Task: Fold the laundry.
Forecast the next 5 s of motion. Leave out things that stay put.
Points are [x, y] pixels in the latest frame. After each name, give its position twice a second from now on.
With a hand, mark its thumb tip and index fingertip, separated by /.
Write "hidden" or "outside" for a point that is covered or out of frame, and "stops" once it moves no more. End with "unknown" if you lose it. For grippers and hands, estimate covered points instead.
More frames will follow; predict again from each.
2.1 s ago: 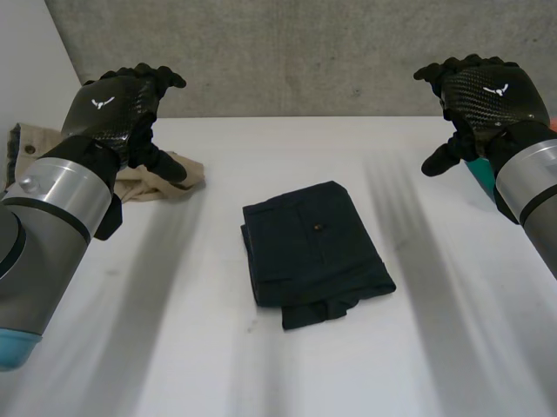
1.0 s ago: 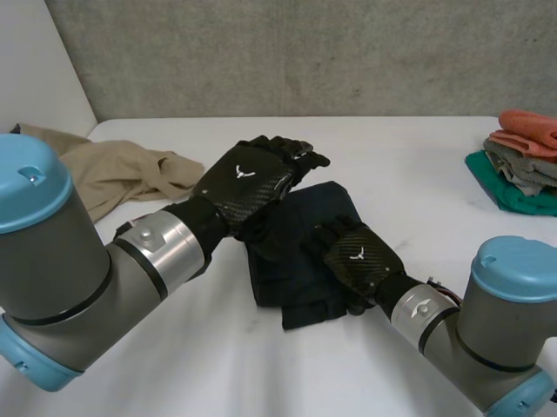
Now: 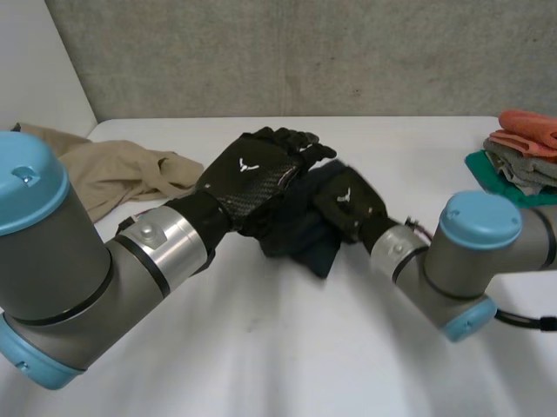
dark navy shorts: [306, 215] [479, 65] [527, 101] [528, 117] stops
tan shorts: [97, 177] [97, 177] [97, 177] [97, 177] [97, 177] [97, 177] [108, 179] [121, 195] [155, 207] [280, 252] [268, 254]
left robot hand: [272, 243]/[334, 154] [302, 216]/[362, 113] [310, 219]/[371, 114] [316, 219]/[379, 112] [244, 129]/[266, 15] [102, 195]/[124, 136] [136, 167]/[151, 127] [231, 221]/[258, 151] [171, 225]/[188, 188] [292, 265]/[323, 214] [223, 233]/[241, 190]
right robot hand: [345, 240]/[313, 202] outside outside outside outside [393, 280]/[344, 208] [424, 260]/[382, 182] [434, 240]/[398, 158] [440, 240]/[404, 158] [458, 230]/[427, 147] [449, 240]/[414, 159]

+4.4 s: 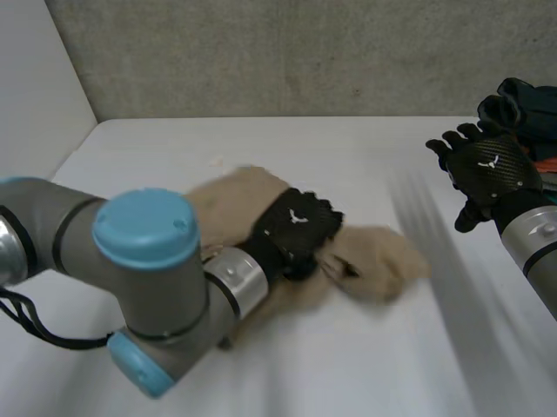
tan shorts: [283, 252] [271, 254] [259, 256] [277, 252] [315, 245] [338, 241] [340, 232] [320, 178] [292, 149] [311, 216] [309, 230]
left robot hand: [306, 271]/[339, 219] [237, 239]/[257, 195] [167, 207]/[175, 170] [157, 188]/[164, 138] [187, 178]/[200, 99] [215, 214]/[227, 130] [241, 256]/[245, 202] [176, 134]/[182, 114] [109, 25]/[118, 0] [220, 108]/[229, 32] [248, 267]/[260, 194]
right robot hand: [460, 228]/[429, 144] [451, 238]/[417, 157] [441, 248]/[404, 170] [427, 231]/[387, 152] [411, 196]/[365, 115] [368, 186]/[327, 126] [327, 191]/[295, 160] [397, 116]/[368, 83] [444, 64]/[422, 21] [374, 143]/[350, 74] [421, 223]/[385, 172]

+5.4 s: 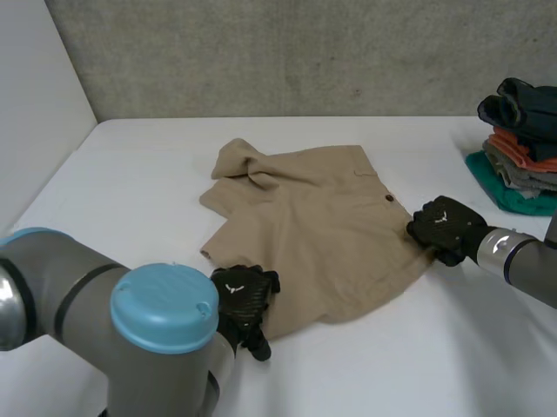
tan shorts: [310, 239] [310, 239] [329, 271] [329, 246] [329, 222] [324, 169] [313, 168] [311, 279] stops
left robot hand: [264, 356]/[277, 288] [264, 341]/[278, 294] [218, 361]/[246, 315] [222, 280]/[243, 234] [226, 200]/[239, 153] [219, 131]/[228, 83] [202, 195]/[217, 155] [207, 372]/[228, 346] [215, 271]/[242, 227] [217, 239]/[241, 200] [203, 250]/[226, 204]
right robot hand: [442, 260]/[410, 230] [444, 250]/[420, 223] [486, 327]/[446, 291] [467, 270]/[431, 234] [449, 212]/[416, 177] [426, 151]/[398, 111] [417, 193]/[386, 152] [434, 343]/[398, 315] [429, 337]/[399, 307] [429, 333]/[400, 301] [430, 332]/[400, 299]

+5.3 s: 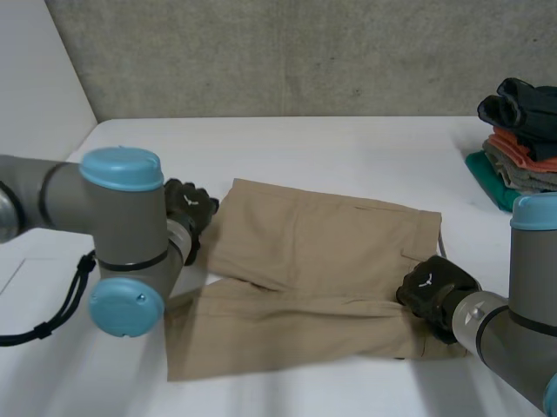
tan shorts: [312, 281] [312, 281] [323, 289] [335, 285] [345, 244] [346, 254] [334, 257] [321, 261] [312, 265] stops
left robot hand: [193, 259]/[216, 206] [216, 343]/[248, 275] [217, 330]/[249, 271] [228, 294]/[256, 245] [264, 204]/[278, 156] [246, 243]/[269, 157] [236, 226]/[260, 135] [226, 209]/[252, 113] [227, 216]/[251, 123] [260, 285]/[282, 209] [266, 222]/[301, 127]
right robot hand: [431, 331]/[399, 297] [433, 328]/[400, 294] [449, 320]/[412, 285] [454, 294]/[418, 256] [431, 234]/[409, 183] [449, 297]/[416, 231] [412, 271]/[380, 196] [376, 245]/[343, 161] [349, 237]/[317, 152] [360, 285]/[330, 218] [362, 268]/[321, 191]

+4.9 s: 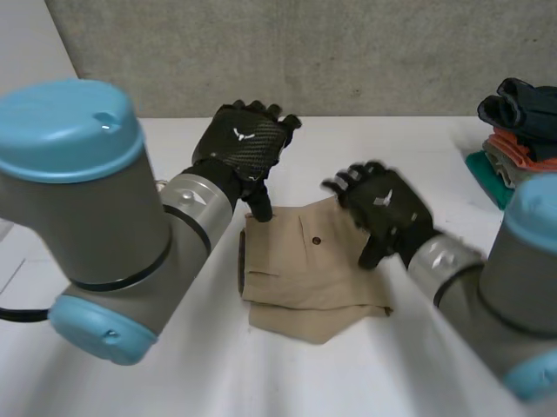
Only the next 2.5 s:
dark navy shorts: [527, 116] [527, 116] [527, 116] [528, 118] [529, 123] [531, 128]
tan shorts: [313, 268] [308, 261] [306, 240] [343, 197] [428, 154] [514, 111]
left robot hand: [265, 217]/[298, 123] [274, 239]/[315, 145] [280, 248]/[326, 154] [285, 240]/[332, 141] [293, 232]/[342, 129] [301, 225]/[352, 116]
right robot hand: [365, 264]/[324, 184] [350, 284]/[311, 217] [346, 267]/[311, 214] [352, 224]/[323, 179] outside outside

